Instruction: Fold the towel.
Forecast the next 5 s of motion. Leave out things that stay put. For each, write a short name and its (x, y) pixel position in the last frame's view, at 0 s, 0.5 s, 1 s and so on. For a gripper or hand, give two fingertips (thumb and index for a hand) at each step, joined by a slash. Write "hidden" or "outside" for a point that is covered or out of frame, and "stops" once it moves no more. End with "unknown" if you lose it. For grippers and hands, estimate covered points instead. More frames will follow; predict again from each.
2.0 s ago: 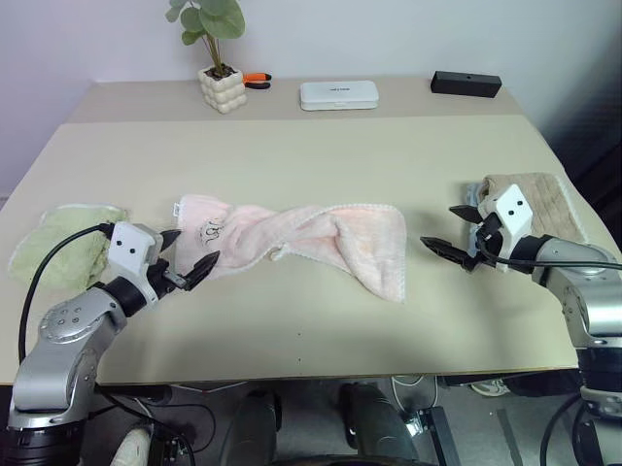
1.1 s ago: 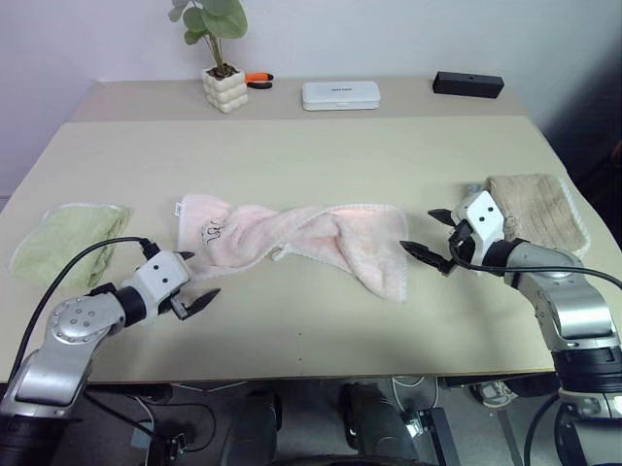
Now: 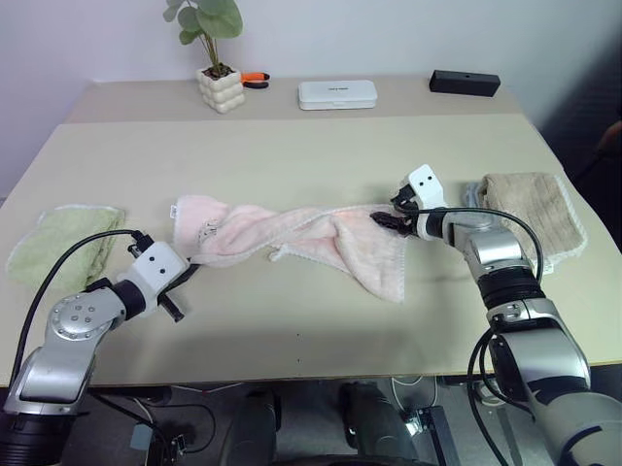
pink towel: (295, 240) (295, 195) (277, 173) (266, 215) (280, 233) (282, 240) (275, 241) (276, 240) (277, 239) (290, 236) (319, 233)
left gripper: (196, 261)/(200, 264) (159, 167)/(163, 169) (137, 182)/(142, 184) (139, 229)/(144, 231) (158, 241)/(163, 243) (156, 240)/(168, 241) (131, 224)/(162, 223) (203, 223)/(235, 238) (301, 246)/(326, 275) stops
right gripper: (391, 202)/(369, 215) (400, 136)/(394, 141) (394, 137)/(391, 143) (390, 184)/(386, 191) (386, 192)/(383, 198) (393, 194)/(385, 205) (419, 188)/(399, 213) (405, 225)/(384, 235) (387, 244)/(382, 235) (405, 227)/(403, 224) (402, 193)/(399, 196)
human hand: (604, 145)/(599, 152) (596, 141)/(591, 148) (592, 131)/(587, 139) (591, 131)/(586, 139) (592, 131)/(587, 139) (594, 131)/(589, 139) (593, 131)/(588, 139) (601, 135)/(596, 143) (602, 134)/(597, 142) (598, 132)/(593, 140) (588, 129)/(584, 137)

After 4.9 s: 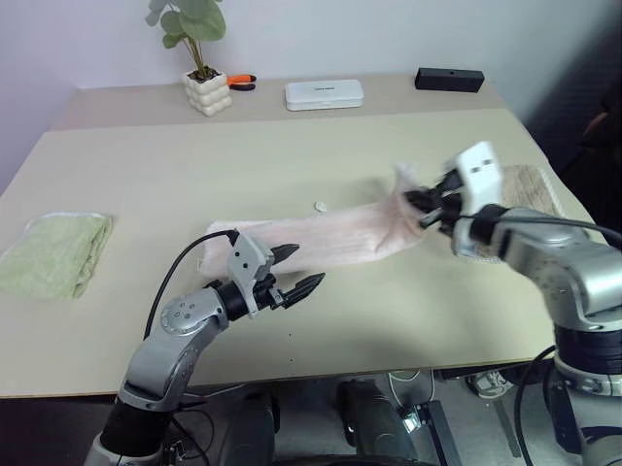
pink towel: (321, 233) (315, 235) (308, 237) (307, 238) (307, 238) (306, 237) (256, 231) (284, 231) (292, 238) stops
left gripper: (300, 246)/(326, 273) (291, 253)/(317, 278) (281, 260)/(308, 282) (259, 264)/(289, 281) (242, 276)/(263, 263) (230, 258)/(237, 249) (171, 217)/(176, 212) (282, 238)/(287, 240) (308, 257)/(319, 269) (256, 242)/(273, 256) (274, 230)/(284, 236)
right gripper: (406, 192)/(403, 195) (383, 197)/(380, 200) (360, 201)/(356, 204) (338, 234)/(335, 237) (322, 204)/(309, 241) (314, 216)/(300, 262) (318, 220)/(303, 266) (321, 219)/(306, 264) (329, 222)/(314, 266) (335, 221)/(328, 241) (312, 234)/(307, 241)
human hand: (589, 127)/(584, 135) (583, 137)/(584, 146) (577, 147)/(584, 158) (581, 148)/(588, 159) (608, 132)/(613, 144) outside outside outside outside outside (605, 151)/(601, 160)

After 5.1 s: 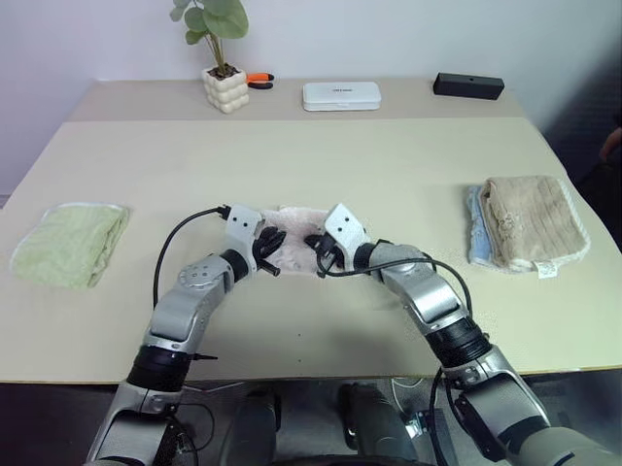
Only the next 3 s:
pink towel: (292, 240) (292, 240) (295, 240) (238, 203) (132, 170) (35, 236) (33, 239)
left gripper: (278, 228)/(287, 232) (220, 218)/(250, 219) (246, 242)/(269, 228) (221, 204)/(226, 200) (115, 179)/(117, 175) (38, 265)/(39, 259) outside
right gripper: (307, 237)/(303, 241) (322, 217)/(304, 255) (314, 227)/(299, 275) (315, 231)/(300, 281) (317, 233)/(301, 282) (318, 236)/(305, 284) (328, 234)/(316, 282)
human hand: (605, 151)/(601, 160) (601, 162)/(604, 168) outside outside outside (570, 142)/(564, 150) (553, 132)/(548, 139)

